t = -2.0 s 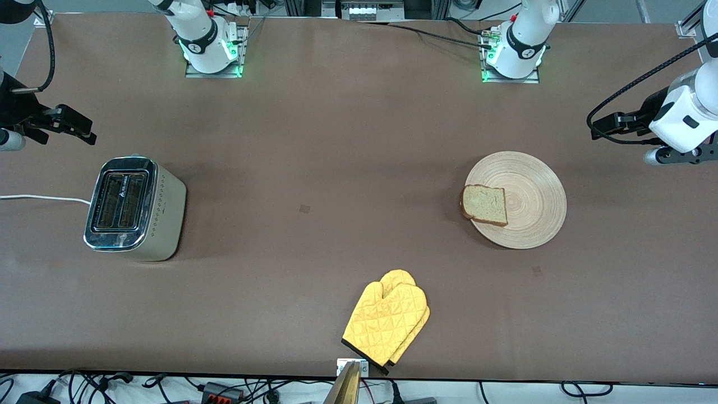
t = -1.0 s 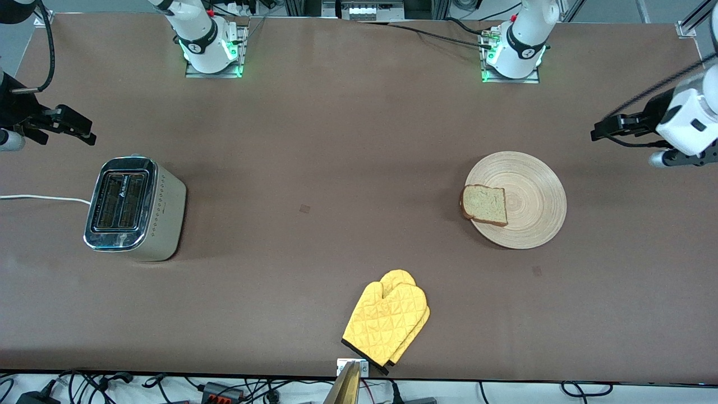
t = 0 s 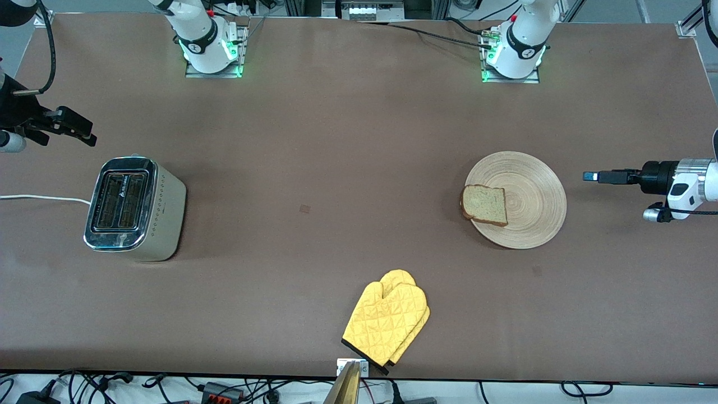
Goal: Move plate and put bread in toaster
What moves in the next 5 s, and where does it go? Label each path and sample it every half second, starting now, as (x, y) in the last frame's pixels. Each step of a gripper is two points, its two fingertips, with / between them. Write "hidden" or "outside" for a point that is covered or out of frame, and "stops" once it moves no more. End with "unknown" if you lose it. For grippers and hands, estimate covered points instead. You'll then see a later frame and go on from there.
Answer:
round wooden plate: (515, 200) (515, 200) (515, 200) (515, 200) (514, 200) (513, 200) (505, 201) (485, 202) (450, 201) (401, 197) (369, 206)
slice of bread: (485, 204) (485, 204) (485, 204) (485, 204) (484, 205) (481, 205) (473, 208) (454, 210) (418, 208) (368, 203) (335, 213)
robot's left gripper: (584, 176)/(600, 175) (581, 187)/(593, 186) (564, 188)/(575, 187) (554, 188)/(564, 187) (548, 192)/(556, 191) (547, 191)/(550, 192) (544, 190)/(545, 190) (525, 191)/(525, 191) (492, 194)/(493, 194) (444, 191)/(445, 191) (408, 197)/(408, 198)

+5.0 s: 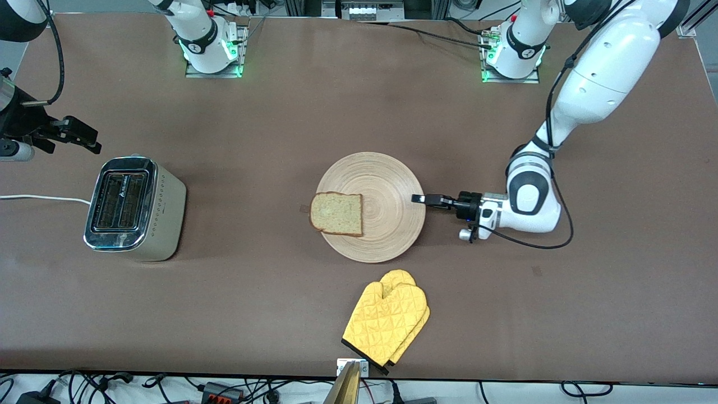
round wooden plate: (370, 206) (352, 203) (342, 203) (337, 205) stops
slice of bread: (337, 213) (318, 210) (309, 209) (305, 210) (304, 210) (304, 210) (304, 210) (304, 210) (308, 210) (308, 211) (280, 209)
robot's left gripper: (411, 198)/(412, 198) (393, 195)/(394, 196) (383, 196)/(384, 197) (376, 196)/(377, 196) (373, 196)/(377, 198) (403, 203)/(407, 206) (466, 194)/(470, 198) (536, 178)/(547, 184) (585, 161)/(619, 170) (591, 155)/(629, 158) (570, 141)/(609, 143)
robot's right gripper: (54, 149)/(97, 150) (63, 152)/(104, 153) (93, 162)/(132, 160) (133, 180)/(171, 178) (173, 190)/(208, 185) (229, 207)/(259, 202) (260, 215)/(287, 212) (274, 211)/(296, 209) (279, 211)/(292, 210) (284, 211)/(285, 211) (270, 213)/(271, 213)

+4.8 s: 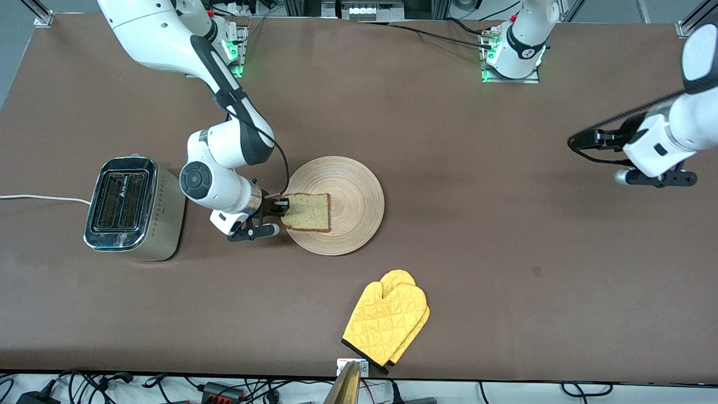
slice of bread: (305, 212) (237, 203) (201, 198) hidden hidden hidden hidden hidden hidden hidden (123, 201)
robot's left gripper: (574, 146)/(613, 148) (574, 143)/(613, 144) (586, 149)/(627, 149) (592, 147)/(634, 145) (598, 142)/(640, 141) (602, 142)/(645, 142) (609, 134)/(653, 135) (611, 138)/(657, 139) stops
robot's right gripper: (279, 214)/(280, 213) (228, 204)/(229, 203) (144, 174)/(146, 174) (90, 168)/(92, 168) (87, 189)/(89, 189) (83, 189)/(85, 189) (89, 190)/(90, 190) (87, 195)/(89, 195) (91, 195)/(98, 195) (78, 191)/(120, 194) (87, 185)/(135, 190)

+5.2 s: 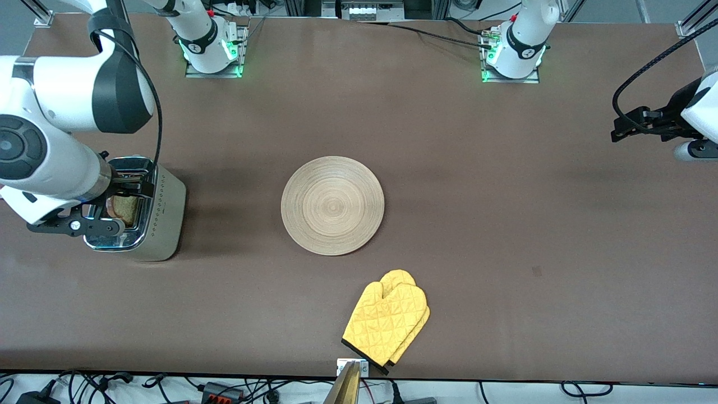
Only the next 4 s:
robot's right gripper: (92, 188)/(140, 193) (97, 195)/(141, 200) (31, 193)/(75, 197) (24, 184)/(70, 186) (37, 161)/(81, 163) (45, 139)/(88, 141) stops

